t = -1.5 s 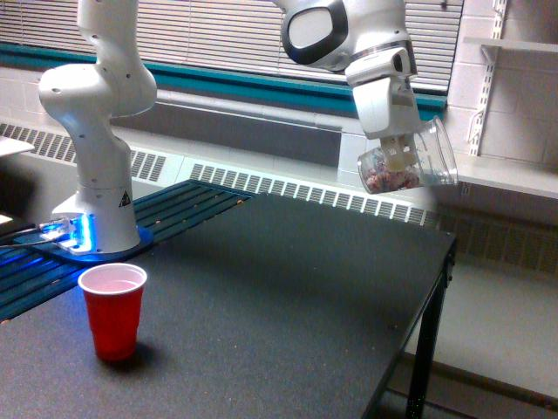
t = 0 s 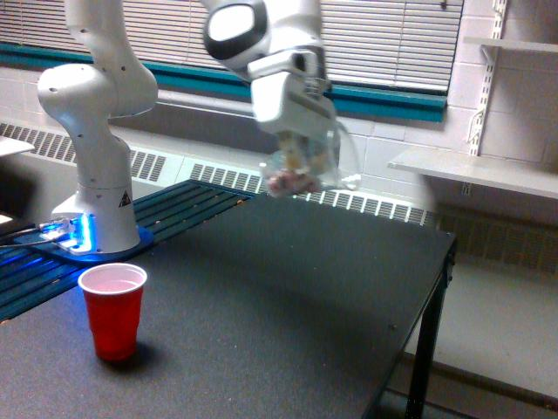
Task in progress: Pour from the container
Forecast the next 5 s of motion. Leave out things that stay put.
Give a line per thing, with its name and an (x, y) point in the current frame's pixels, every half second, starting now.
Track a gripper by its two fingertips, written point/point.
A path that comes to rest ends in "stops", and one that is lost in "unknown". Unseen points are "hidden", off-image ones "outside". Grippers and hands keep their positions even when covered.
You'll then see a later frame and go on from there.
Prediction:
clear plastic cup: (312, 163) (258, 171) (207, 178) (171, 179) (142, 189) (121, 196) (119, 208) (119, 228) (115, 229) (113, 231) (111, 232)
pink wrapped candies: (291, 183) (237, 189) (186, 193) (149, 191) (129, 195) (110, 201) (106, 208) (107, 224) (104, 226) (103, 229) (104, 235)
gripper: (310, 171)/(312, 171) (251, 173)/(255, 174) (203, 184)/(207, 185) (164, 184)/(168, 185) (136, 192)/(140, 193) (114, 198)/(119, 199) (110, 205)/(115, 207) (109, 223)/(114, 225) (105, 226)/(109, 227) stops

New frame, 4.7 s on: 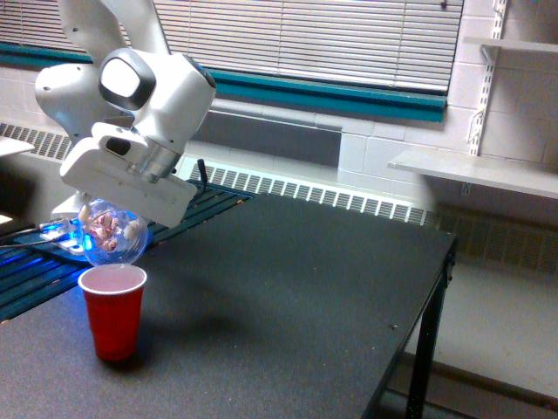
clear plastic cup: (113, 232) (110, 232) (107, 231) (107, 229) (108, 227) (111, 227) (112, 227) (118, 229) (126, 230) (177, 250) (262, 268)
pink wrapped candies: (104, 230) (105, 238) (103, 236) (105, 237) (105, 240) (113, 258) hidden hidden hidden hidden hidden
gripper: (105, 228)/(109, 230) (101, 226)/(106, 228) (98, 223)/(103, 225) (99, 221)/(104, 223) (100, 218)/(105, 220) (103, 218)/(107, 220) (104, 218)/(109, 220) (108, 221)/(113, 223) (114, 222)/(119, 223) (138, 244)/(143, 245) (267, 263)/(269, 262)

